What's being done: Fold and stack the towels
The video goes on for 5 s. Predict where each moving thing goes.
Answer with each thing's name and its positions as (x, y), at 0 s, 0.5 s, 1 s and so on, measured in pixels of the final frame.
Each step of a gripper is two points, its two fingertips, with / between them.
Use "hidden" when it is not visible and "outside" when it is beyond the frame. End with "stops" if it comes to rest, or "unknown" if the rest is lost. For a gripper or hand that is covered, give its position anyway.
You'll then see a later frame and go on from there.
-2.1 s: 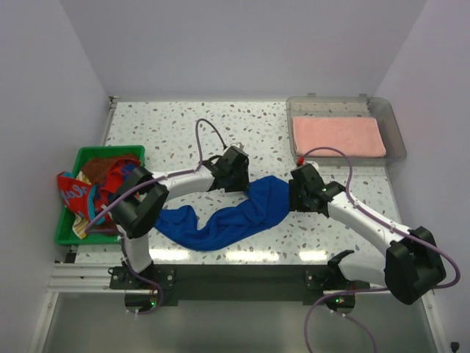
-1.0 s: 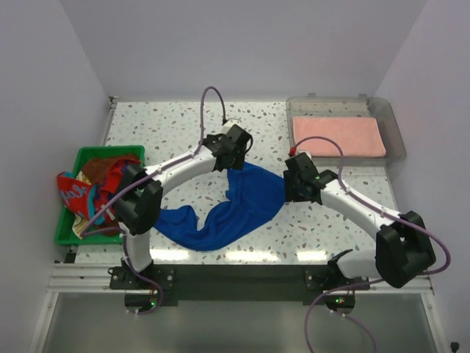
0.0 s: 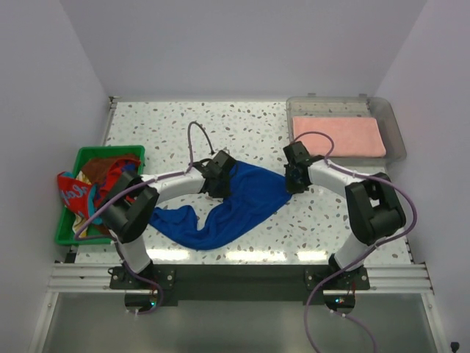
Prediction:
blue towel: (230, 209) (229, 209) (219, 209) stops
robot's left gripper: (226, 196)/(226, 196) (214, 194)/(214, 194) (198, 198)/(199, 198) (180, 182)/(202, 178) (181, 184)/(200, 182) (181, 182)/(199, 180) (197, 175)/(208, 174) (209, 163)/(210, 163) (201, 169)/(214, 169) (219, 165)/(234, 173) (227, 175)/(234, 184)
robot's right gripper: (290, 193)/(292, 193) (299, 202)/(300, 203) (289, 208)/(293, 207) (272, 185)/(283, 183) (257, 178)/(267, 174) (267, 178)/(267, 178) (271, 182)/(271, 182) stops

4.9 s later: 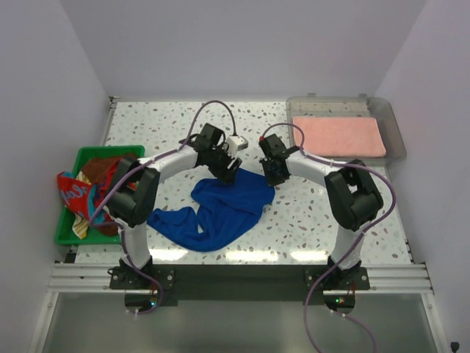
blue towel: (219, 209) (219, 209) (219, 209) (219, 209) (219, 209) (219, 209) (219, 209) (221, 206) (222, 185) (222, 86) (227, 92)
robot's left gripper: (226, 173)/(235, 182) (229, 182)/(233, 188) (229, 184)/(233, 190) (228, 188)/(232, 194) (224, 184)/(229, 192) (224, 183)/(228, 189) (226, 189)/(227, 190) (218, 172)/(218, 172) (203, 140)/(203, 140) (165, 19)/(165, 19) (136, 40)/(136, 40)
robot's right gripper: (272, 185)/(272, 185) (272, 185)/(272, 185) (272, 185)/(272, 185) (272, 185)/(272, 185) (273, 185)/(273, 185) (273, 185)/(273, 185) (273, 185)/(273, 185) (274, 179)/(274, 179) (273, 149)/(273, 149) (291, 49)/(291, 49) (321, 53)/(321, 53)

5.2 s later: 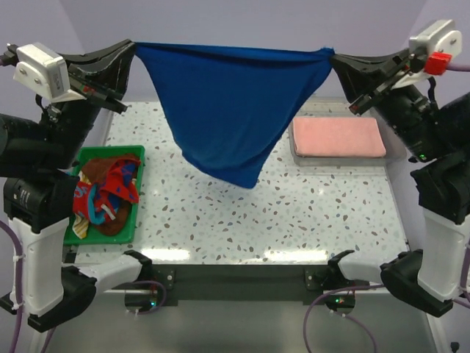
blue towel: (229, 102) (232, 141) (227, 170) (229, 154) (229, 167) (229, 169) (230, 173) stops
robot's left gripper: (128, 39)/(128, 39) (162, 24)/(162, 24) (184, 82)/(184, 82) (184, 95)/(184, 95) (184, 121)/(184, 121) (182, 121)/(182, 121) (186, 177)/(186, 177) (188, 187)/(188, 187) (178, 146)/(178, 146) (184, 189)/(184, 189) (184, 186)/(184, 186)
robot's right gripper: (337, 52)/(337, 52) (311, 48)/(311, 48) (270, 79)/(270, 79) (267, 101)/(267, 101) (274, 128)/(274, 128) (274, 132)/(274, 132) (277, 175)/(277, 175) (275, 188)/(275, 188) (271, 164)/(271, 164) (273, 192)/(273, 192) (273, 191)/(273, 191)

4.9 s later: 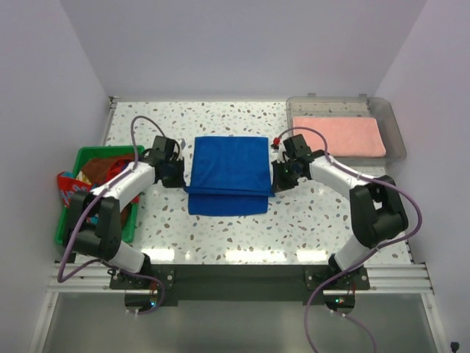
robot's left gripper: (184, 186)/(184, 186) (175, 157)/(175, 157) (184, 198)/(184, 198) (182, 204)/(185, 204) (172, 203)/(193, 199) (170, 203)/(191, 198) (168, 206)/(189, 202) (168, 207)/(189, 202) (171, 214)/(189, 209) (179, 215)/(193, 211) (185, 212)/(195, 209)
robot's right gripper: (273, 191)/(273, 191) (273, 172)/(273, 172) (274, 200)/(274, 200) (273, 202)/(276, 201) (267, 203)/(276, 200) (239, 188)/(247, 185) (241, 198)/(246, 196) (254, 219)/(260, 216) (259, 214)/(274, 213) (259, 215)/(271, 219) (259, 216)/(264, 218)

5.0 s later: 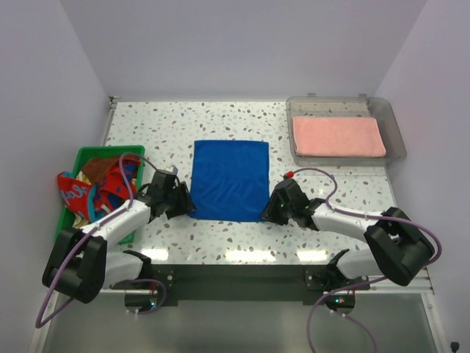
blue towel: (230, 181) (230, 181) (230, 180) (230, 178) (231, 155) (231, 150) (231, 162) (231, 172) (231, 175) (231, 180) (231, 181)
robot's left gripper: (184, 212)/(196, 208) (189, 213)/(192, 212) (188, 212)/(188, 212) (192, 165)/(192, 165) (196, 87)/(196, 87) (195, 82)/(195, 82) (192, 116)/(192, 116) (190, 167)/(190, 167) (187, 165)/(187, 165) (192, 210)/(192, 210) (188, 190)/(188, 190)
robot's right gripper: (259, 216)/(264, 218) (262, 217)/(262, 218) (263, 216)/(263, 216) (264, 169)/(264, 169) (267, 88)/(267, 88) (268, 86)/(268, 86) (273, 116)/(273, 116) (270, 167)/(270, 168) (270, 166)/(270, 166) (272, 202)/(272, 202) (272, 191)/(272, 191)

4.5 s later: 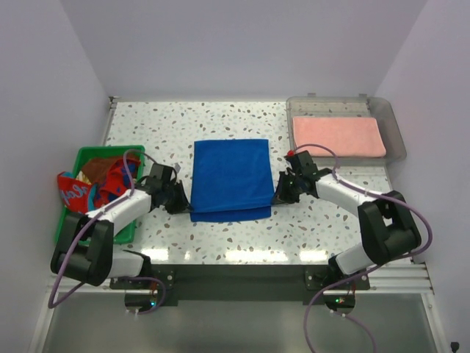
blue towel: (231, 181) (231, 181) (231, 185) (232, 189) (232, 192) (233, 196) (233, 196) (233, 201) stops
robot's left gripper: (192, 210)/(192, 210) (188, 189)/(188, 189) (188, 219)/(188, 219) (187, 213)/(187, 213) (188, 224)/(188, 224) (191, 232)/(191, 232) (186, 216)/(186, 216) (191, 238)/(191, 238) (185, 241)/(191, 239) (175, 233)/(190, 227) (184, 228)/(190, 226)
robot's right gripper: (272, 202)/(272, 202) (272, 190)/(272, 190) (272, 216)/(272, 216) (271, 209)/(271, 210) (275, 222)/(275, 222) (275, 226)/(275, 226) (277, 212)/(277, 212) (277, 233)/(277, 234) (280, 236)/(287, 237) (271, 219)/(280, 218) (259, 228)/(263, 227)

